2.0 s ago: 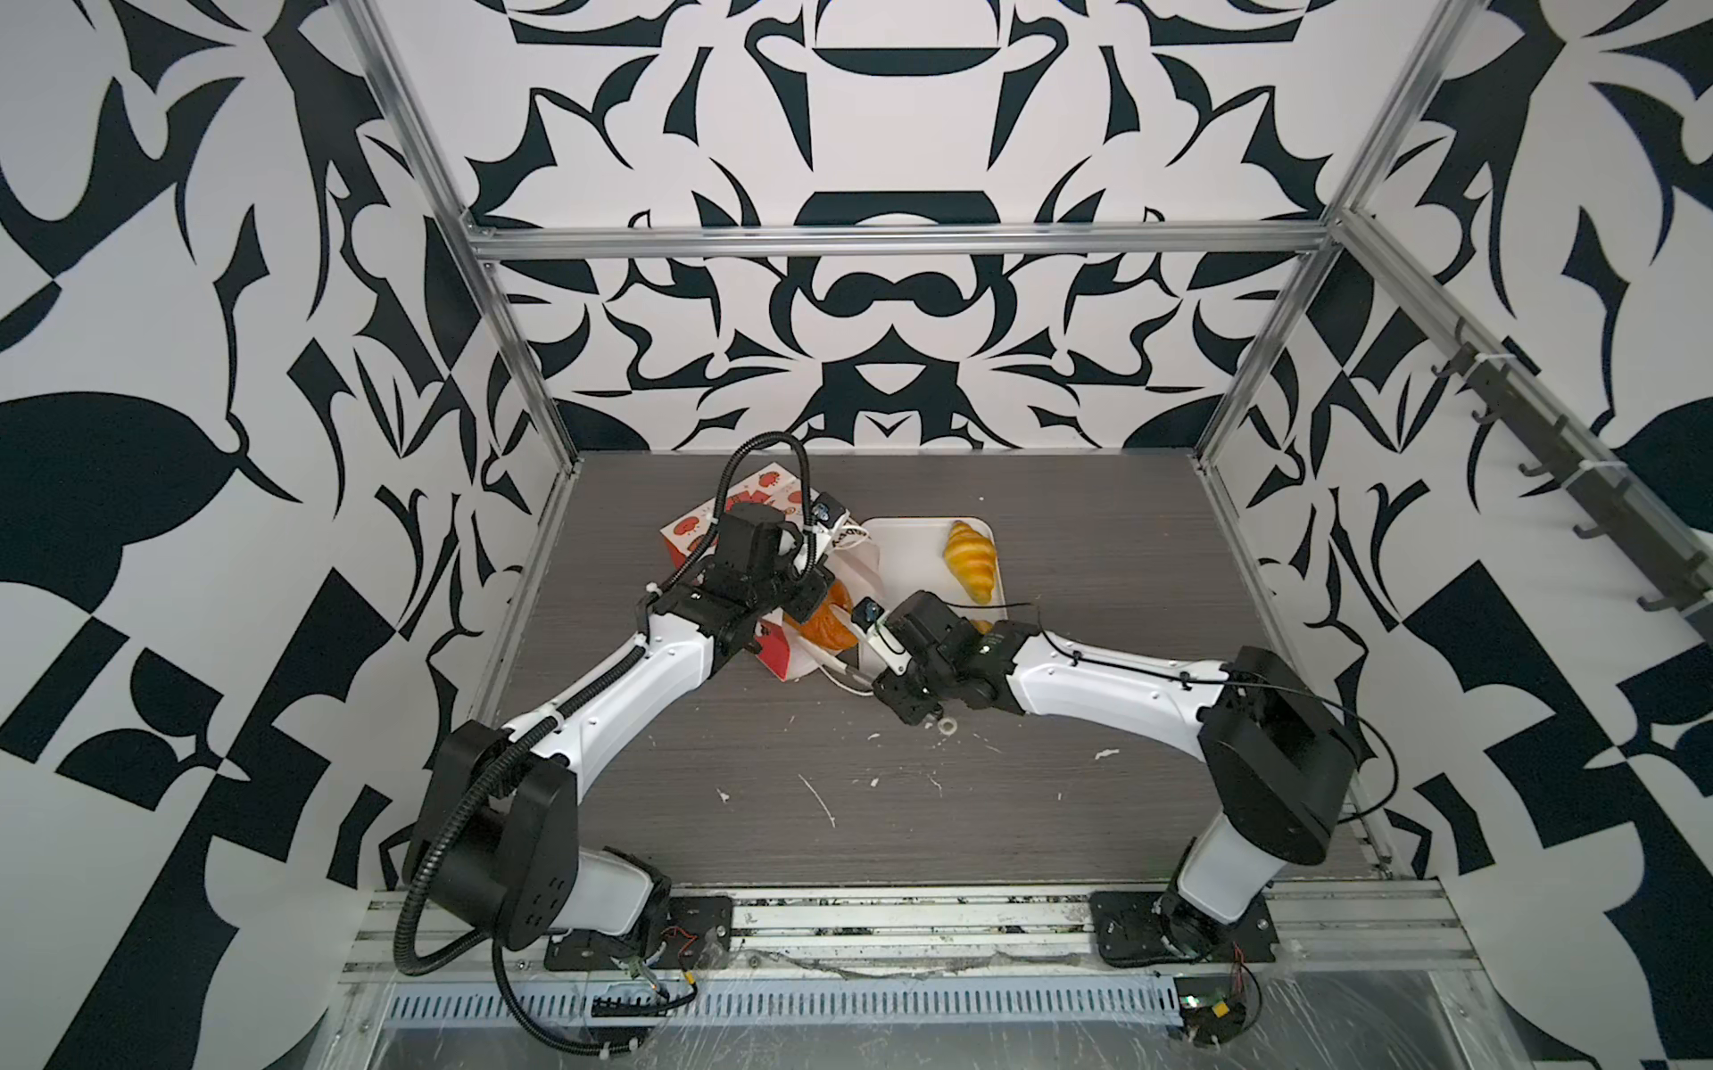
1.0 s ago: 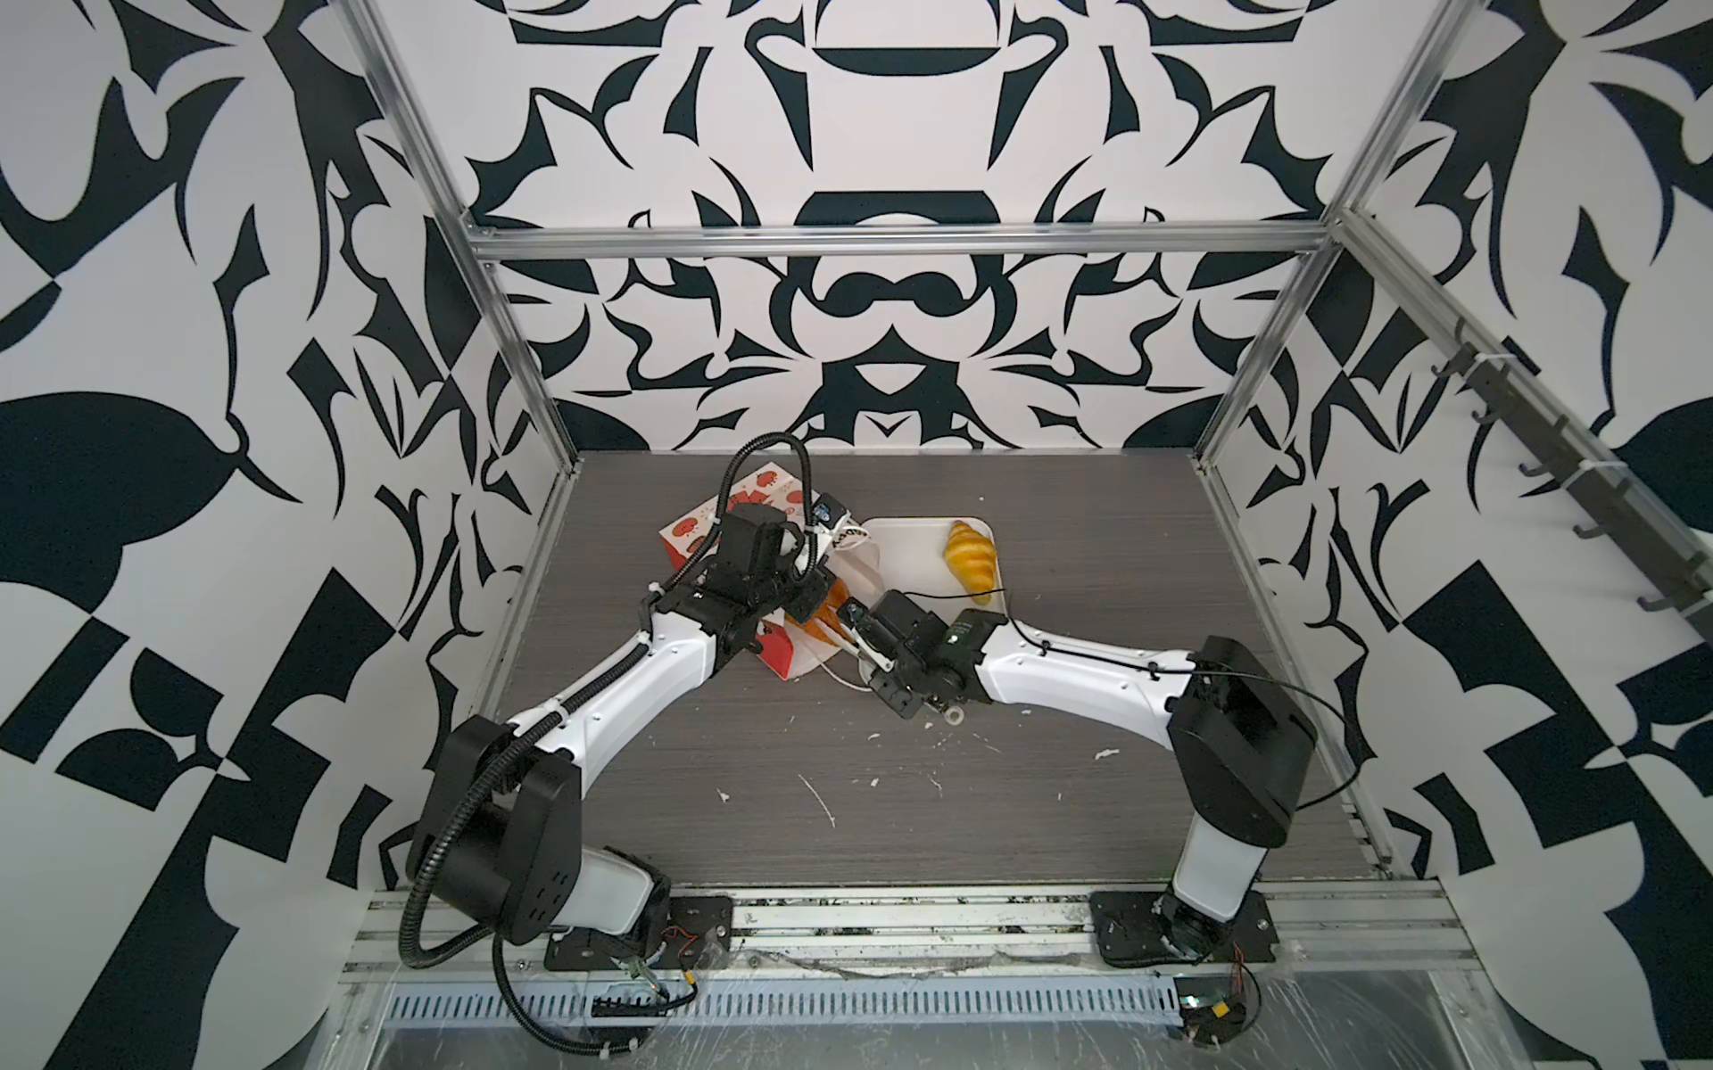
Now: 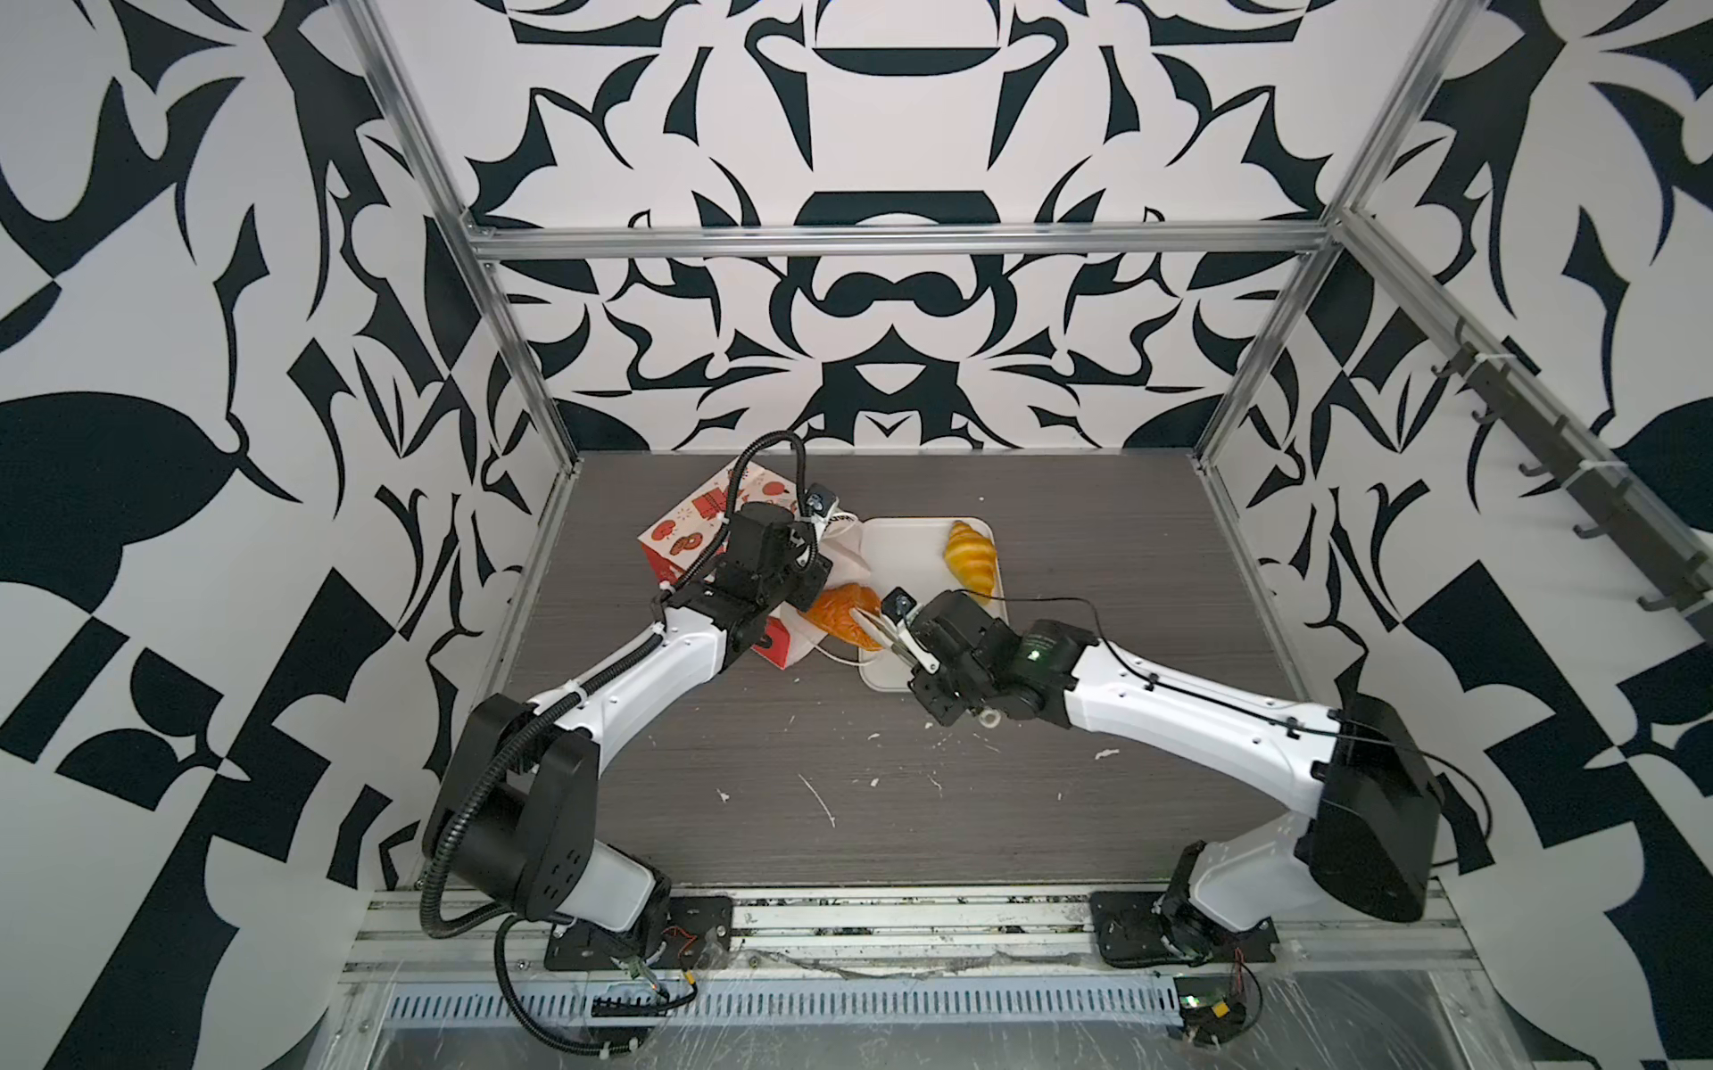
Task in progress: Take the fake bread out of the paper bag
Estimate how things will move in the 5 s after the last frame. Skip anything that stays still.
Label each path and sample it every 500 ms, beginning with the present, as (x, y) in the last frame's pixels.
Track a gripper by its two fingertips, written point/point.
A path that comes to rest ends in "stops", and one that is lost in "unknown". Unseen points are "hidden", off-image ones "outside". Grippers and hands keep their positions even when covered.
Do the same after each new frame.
orange triangular pastry: (843, 613) (888, 581) (903, 568) (894, 561) stops
white-tipped tongs: (910, 661) (952, 636) (961, 619) (944, 609) (940, 603) (943, 598) (897, 638) (849, 656) (818, 644) (811, 636) (804, 630)
robot's left gripper: (811, 546)/(812, 546) (791, 529)/(793, 529) (773, 516)/(775, 517) (766, 525)/(768, 526) (766, 527)/(767, 528) (766, 527)/(767, 528) (783, 534)/(784, 534) (800, 543)/(802, 543) stops
robot's right gripper: (919, 677)/(931, 665) (965, 662)/(978, 652) (968, 637)/(981, 629) (950, 623)/(963, 616) (944, 619)/(965, 609) (944, 606)/(973, 596) (877, 664)/(899, 646) (845, 667)/(867, 652) (814, 655)/(838, 636) (815, 637)/(841, 618) (808, 635)/(833, 616)

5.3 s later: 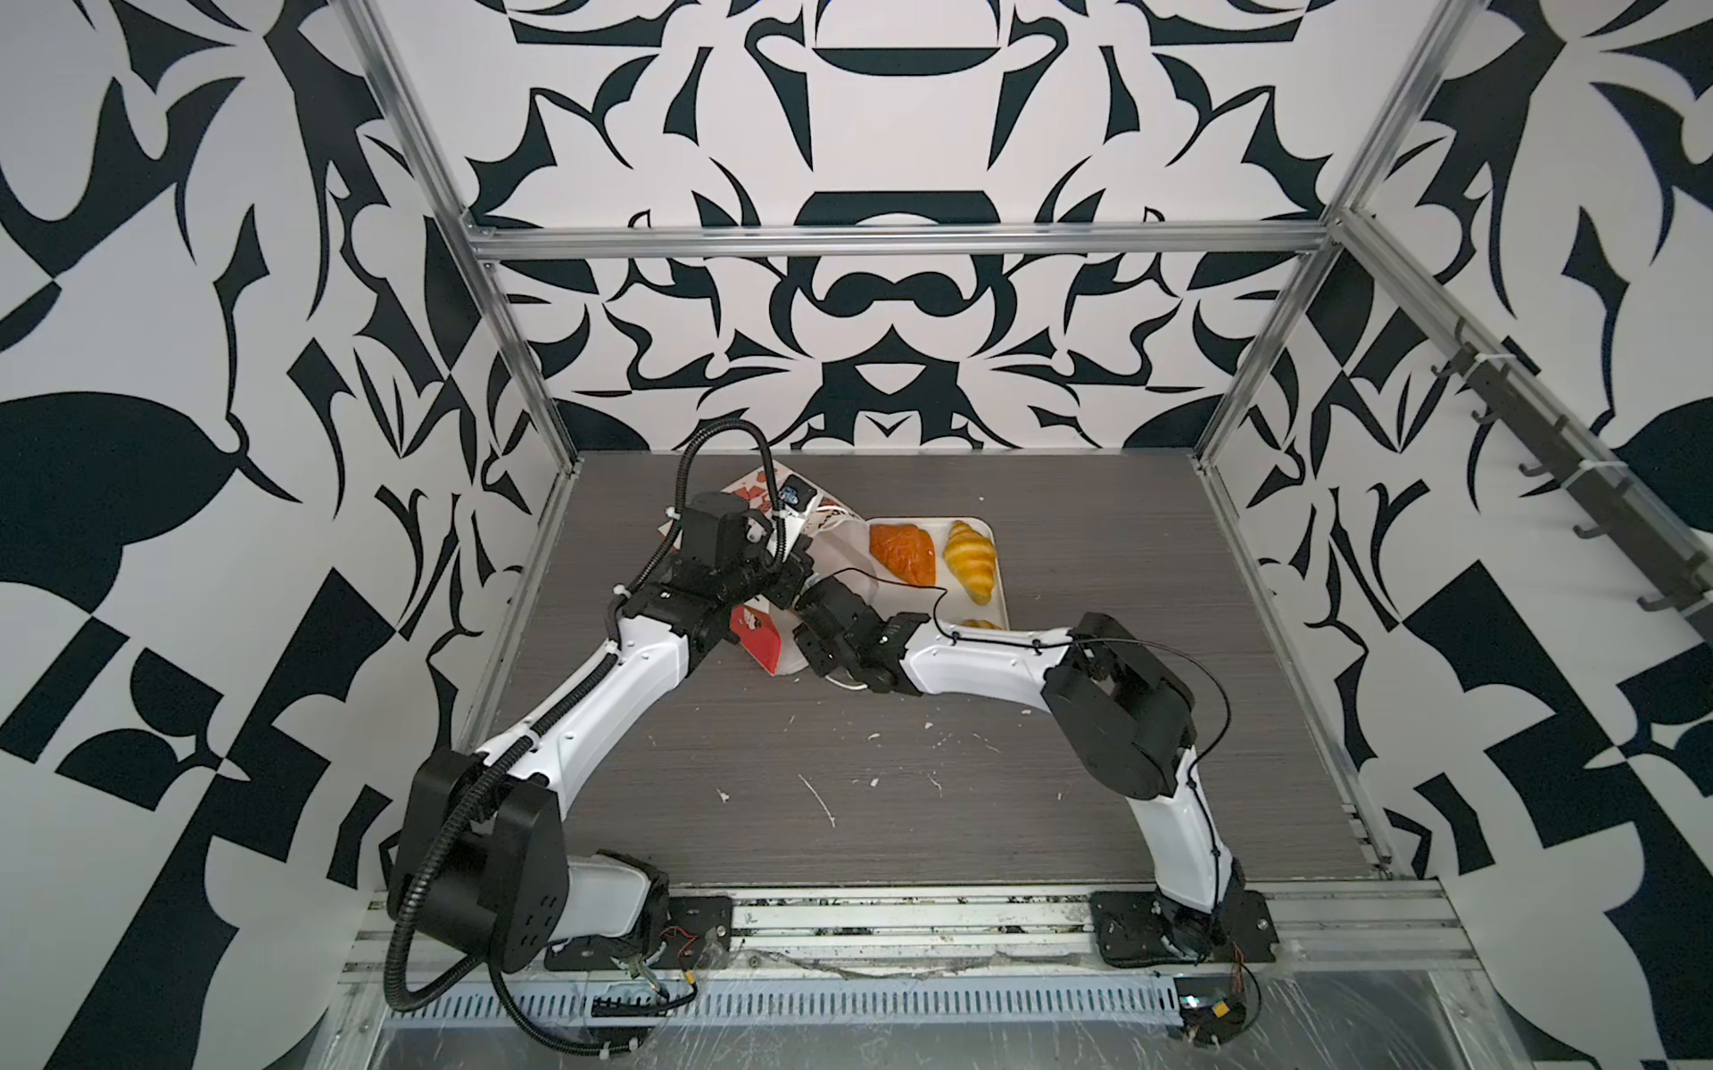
small striped bread roll: hidden hidden hidden hidden (790, 605) (791, 606) (794, 609) (798, 613) (805, 600) (839, 580) (891, 580)
white-tipped tongs: (800, 626) (801, 625) (817, 632) (839, 645) (856, 661) (861, 662) (855, 659) (844, 653) (856, 646) (908, 646) (962, 659)
robot's right gripper: (805, 629)/(830, 610) (808, 626)/(827, 613) (822, 625)/(838, 613) (850, 645)/(866, 633) (856, 677)/(880, 657) (861, 672)/(887, 651) (852, 677)/(877, 656) (835, 671)/(860, 651) (849, 662)/(868, 646) (906, 663)/(925, 648) (978, 671)/(999, 658)

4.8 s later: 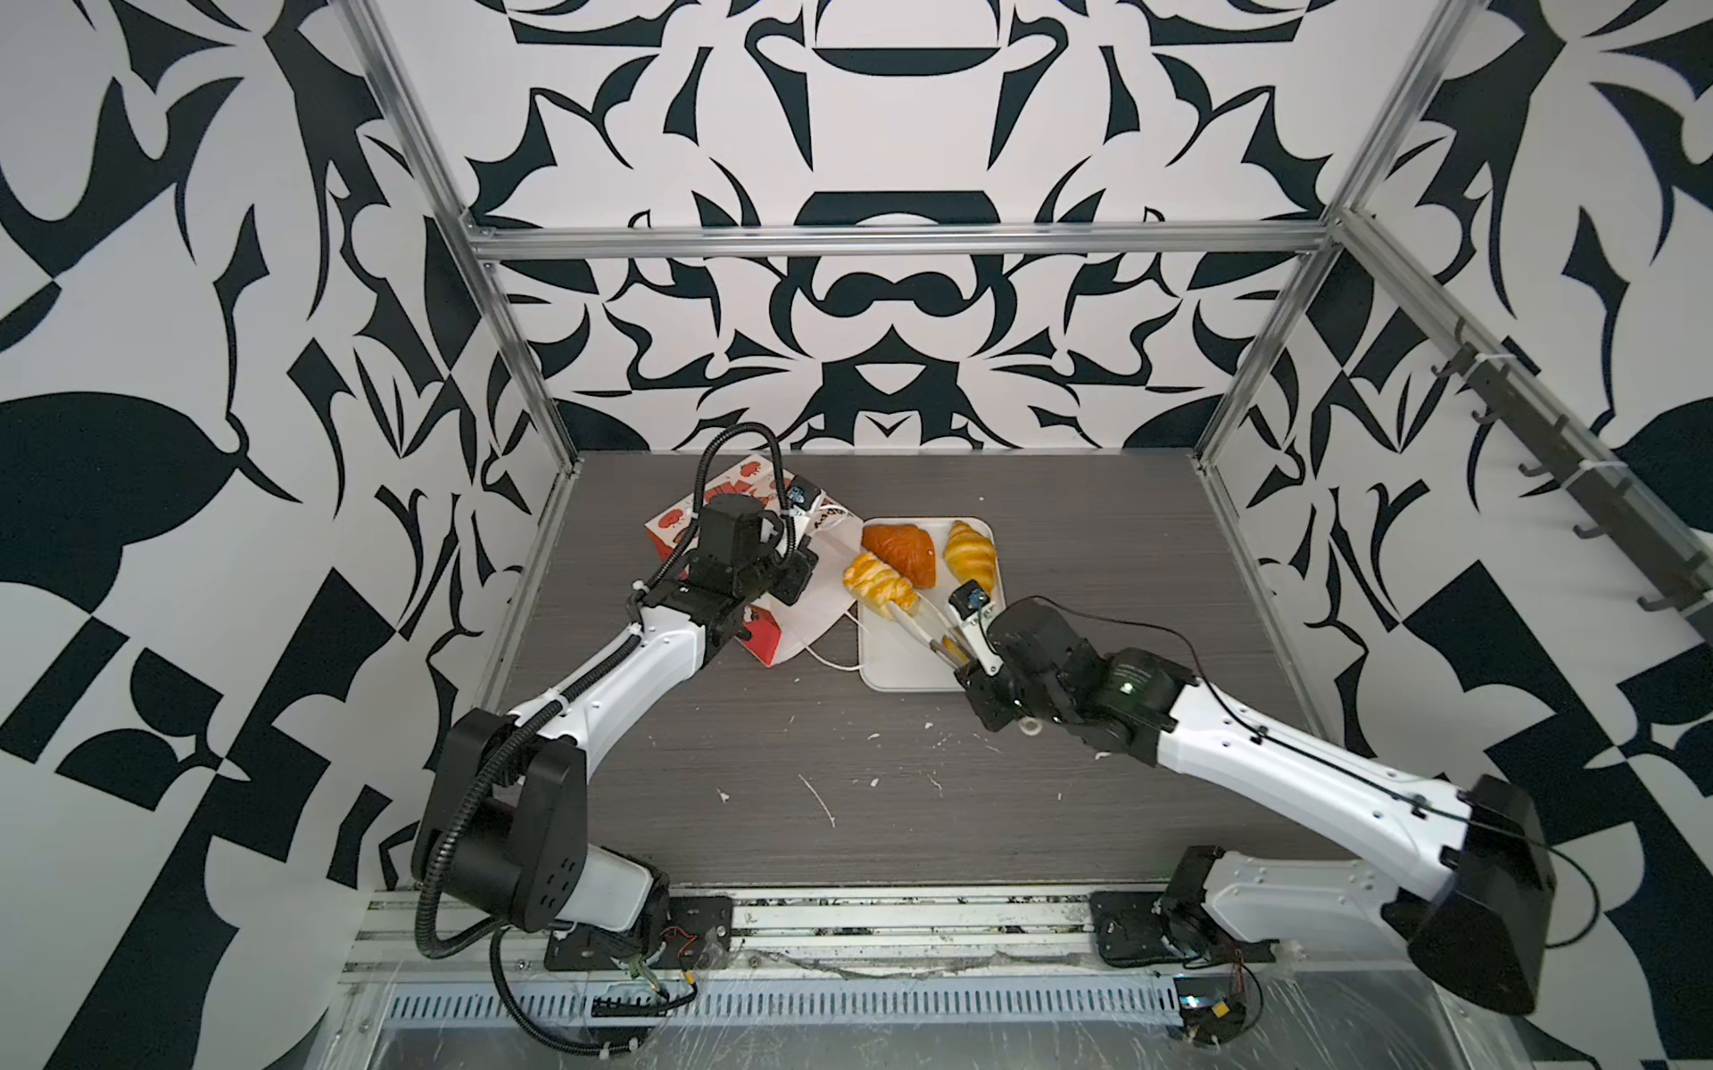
small striped bread roll: (878, 580) (918, 580) (905, 607) stops
white-tipped tongs: (953, 658) (980, 661) (966, 666) (956, 663) (956, 655) (962, 647) (912, 664) (847, 663) (827, 659) (817, 649) (794, 649)
robot's right gripper: (958, 674)/(978, 660) (986, 673)/(1007, 662) (969, 684)/(989, 673) (957, 683)/(981, 671) (959, 673)/(987, 660) (963, 657)/(991, 645) (918, 674)/(936, 662) (839, 677)/(855, 665) (818, 674)/(835, 663) (811, 655)/(833, 645) (788, 662)/(813, 653)

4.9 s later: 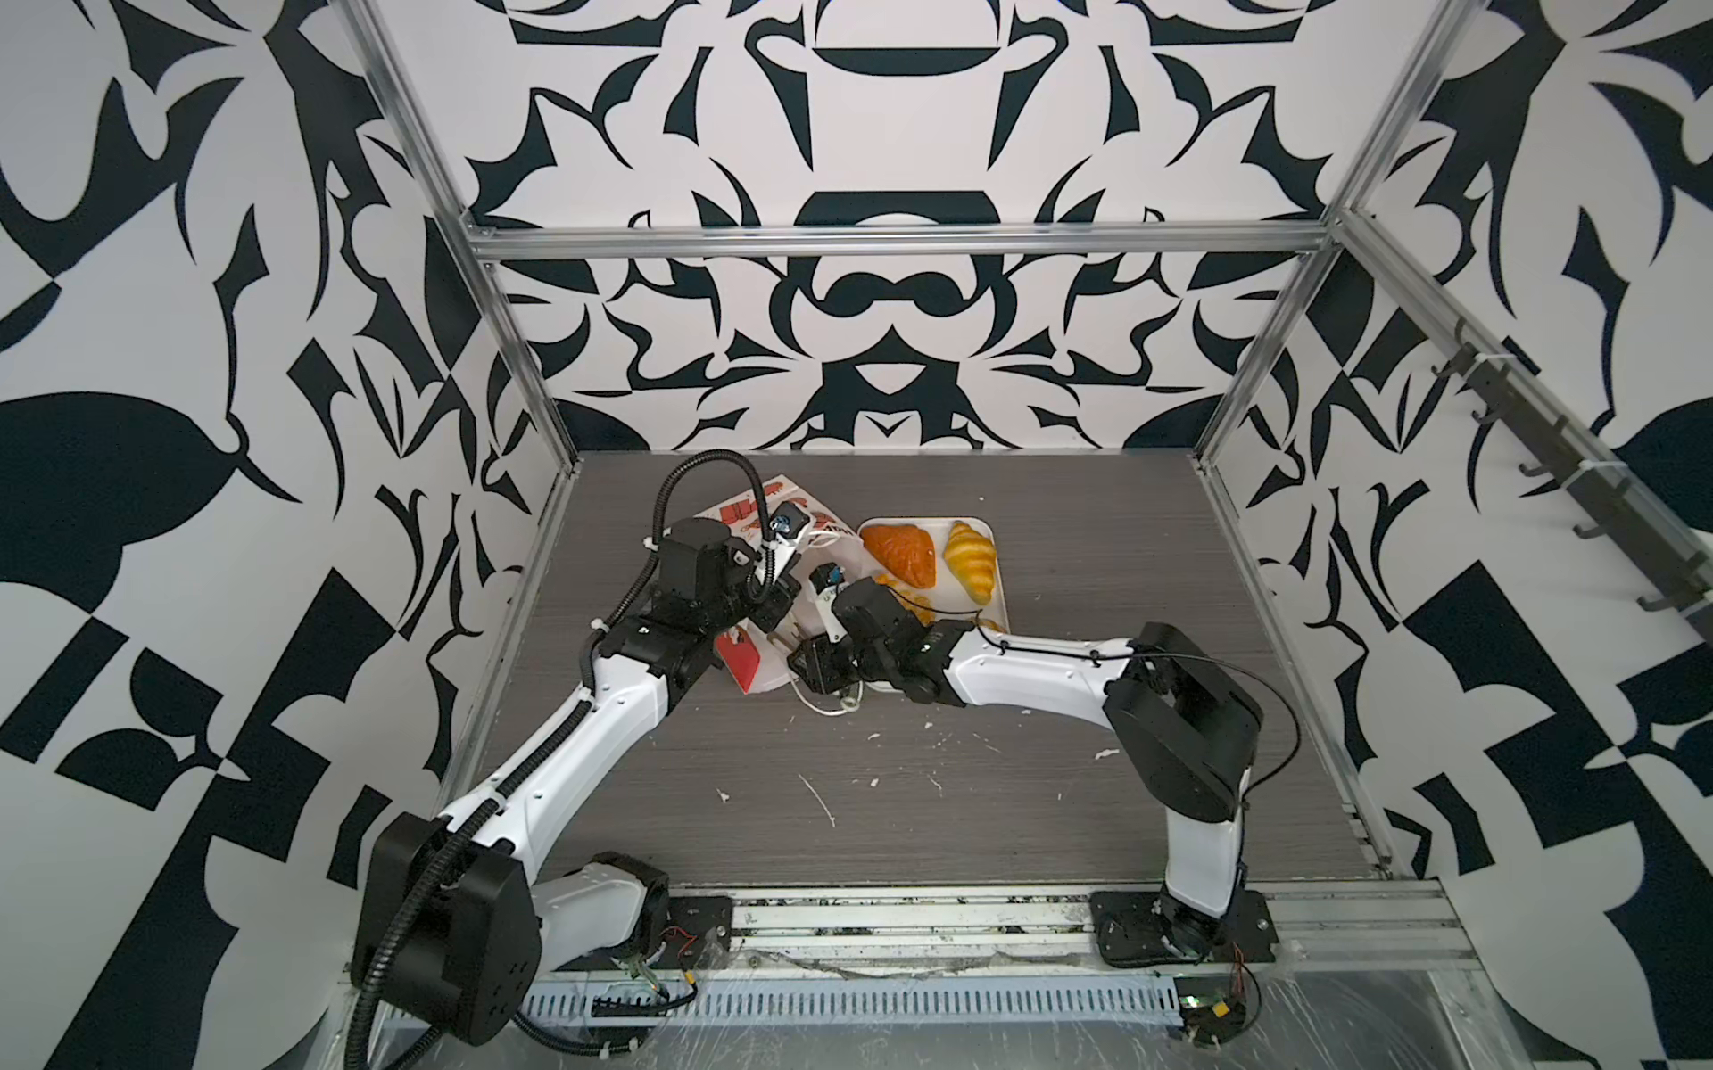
red and white paper bag: (768, 578) (779, 578) (778, 574) (770, 565) (762, 556) (761, 551) (762, 545) (758, 557) (733, 573) (752, 578) (755, 575)
white-tipped tongs: (795, 650) (791, 646) (794, 639) (807, 619) (811, 611) (810, 609) (809, 608) (820, 610) stops
robot's left gripper: (796, 556)/(796, 557) (801, 556)/(802, 557) (823, 533)/(824, 534) (830, 515)/(831, 516) (847, 504)/(848, 505) (851, 492)/(852, 493) (857, 482)/(857, 484) (827, 528)/(828, 529) (789, 555)/(790, 557) (799, 557)/(800, 558) (809, 558)/(810, 559)
robot's right gripper: (789, 662)/(813, 653) (782, 659)/(806, 651) (776, 652)/(796, 646) (790, 622)/(808, 619) (783, 625)/(798, 623) (778, 614)/(792, 615) (776, 598)/(788, 601) (801, 621)/(817, 621) (818, 625)/(837, 621) stops

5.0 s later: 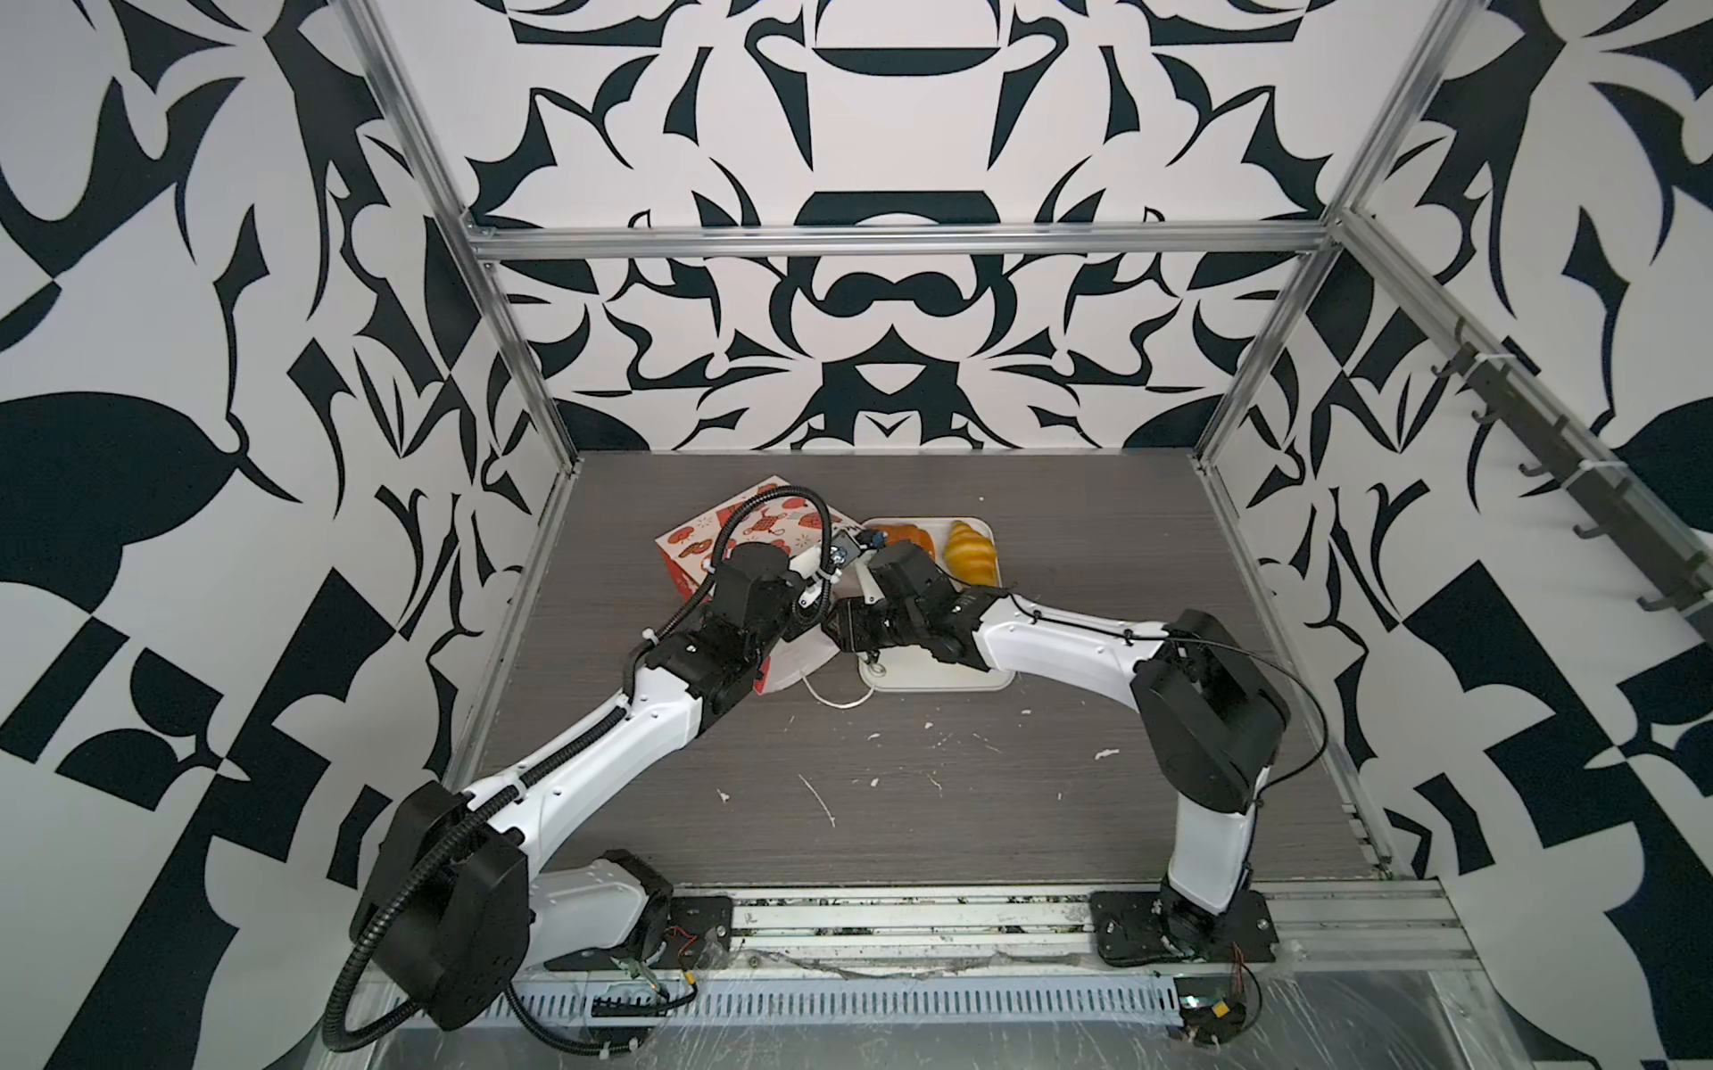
robot's right gripper: (824, 624)/(849, 621) (817, 627)/(842, 628) (809, 631)/(832, 638) (815, 615)/(835, 625) (819, 634)/(837, 644) (815, 648)/(836, 655) (819, 632)/(839, 641) (815, 623)/(835, 633) (814, 627)/(835, 637) (813, 621)/(833, 633) (814, 610)/(833, 622)

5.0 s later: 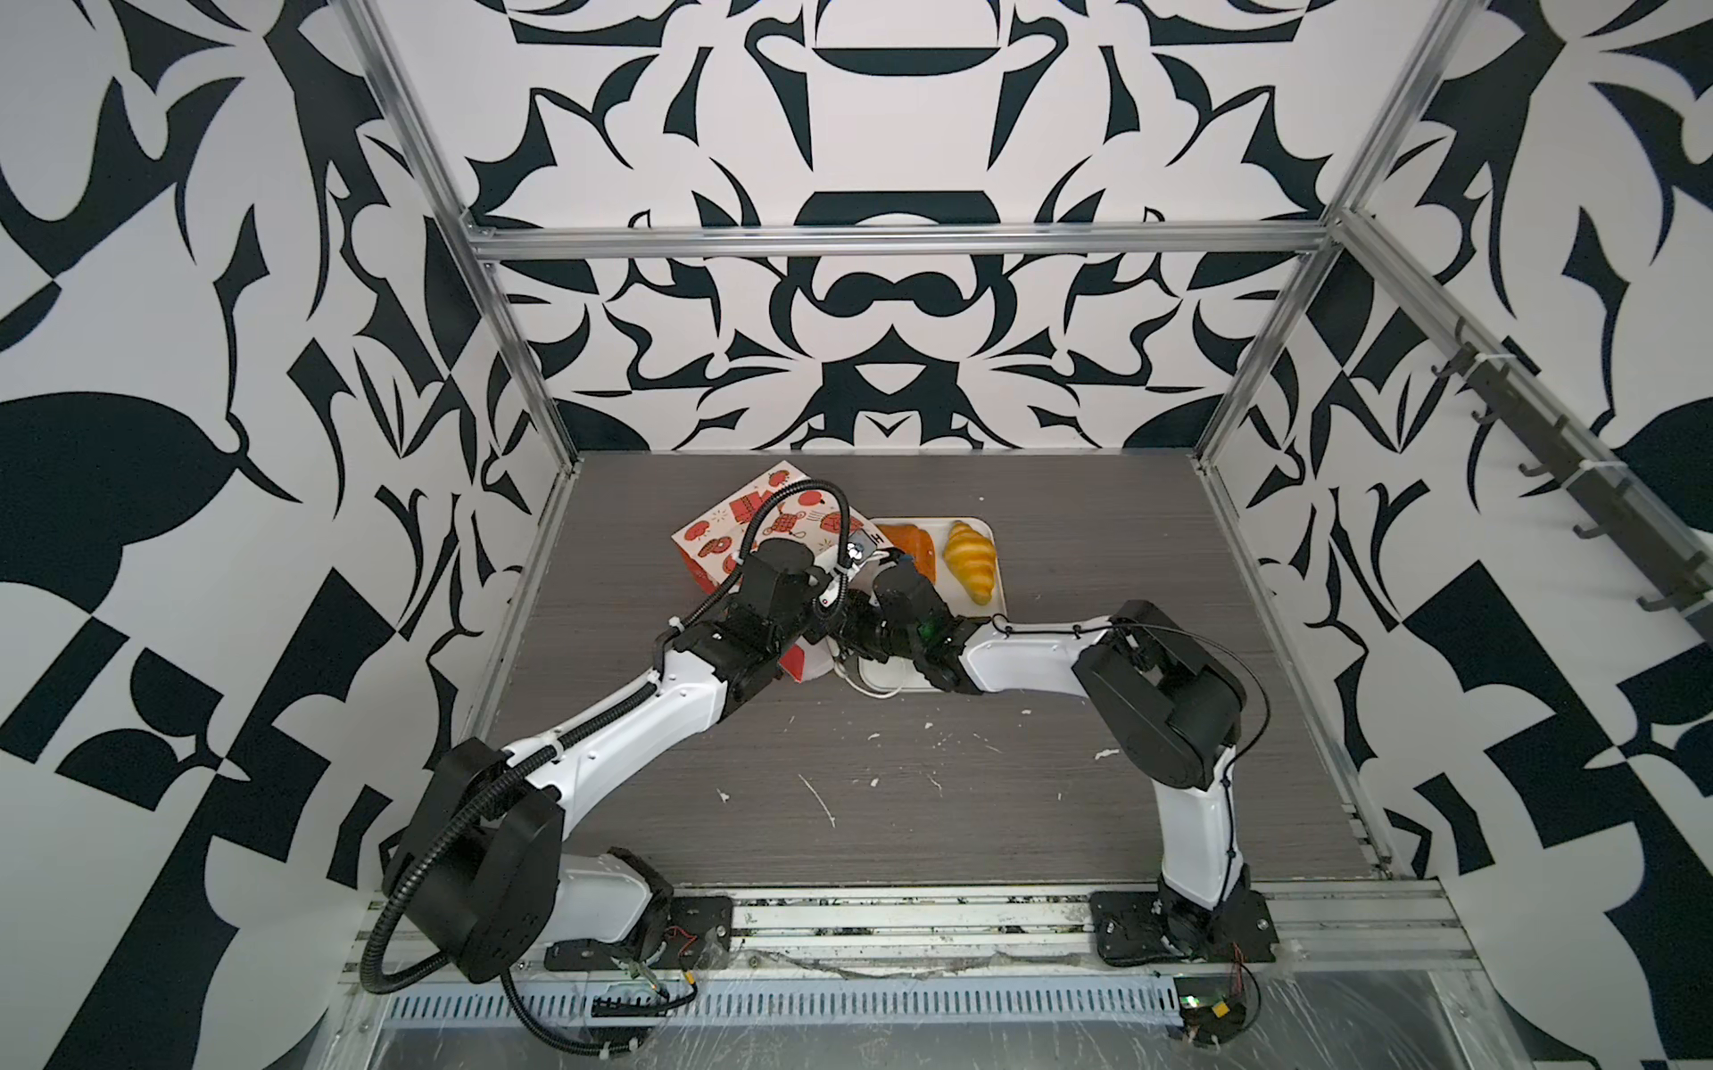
red and white paper bag: (774, 562) (772, 560) (771, 559) (776, 567) (776, 564) (774, 564) (762, 562) (739, 560) (720, 559) stops
ring-shaped bread: hidden hidden hidden hidden hidden hidden (840, 605) (864, 611) (895, 626) (905, 651) (905, 653)
white-tipped tongs: (827, 621) (821, 618) (815, 616) (832, 629) (847, 641) (866, 653) (887, 668) (923, 691) (958, 712) (965, 730) (961, 730)
robot's left gripper: (835, 566)/(836, 567) (835, 566)/(836, 567) (834, 566)/(835, 567) (835, 569)/(836, 571) (833, 563)/(834, 565) (830, 558)/(831, 559) (822, 554)/(823, 555) (802, 550)/(804, 551) (779, 541)/(780, 542) stops
robot's right gripper: (814, 609)/(832, 621) (806, 601)/(823, 612) (809, 603)/(821, 611) (820, 624)/(831, 630) (841, 651)/(851, 657) (856, 661)/(867, 666) (881, 678)/(892, 682) (919, 700)/(930, 703) (954, 722)/(966, 725) (963, 741)/(976, 745) (960, 741)/(980, 745)

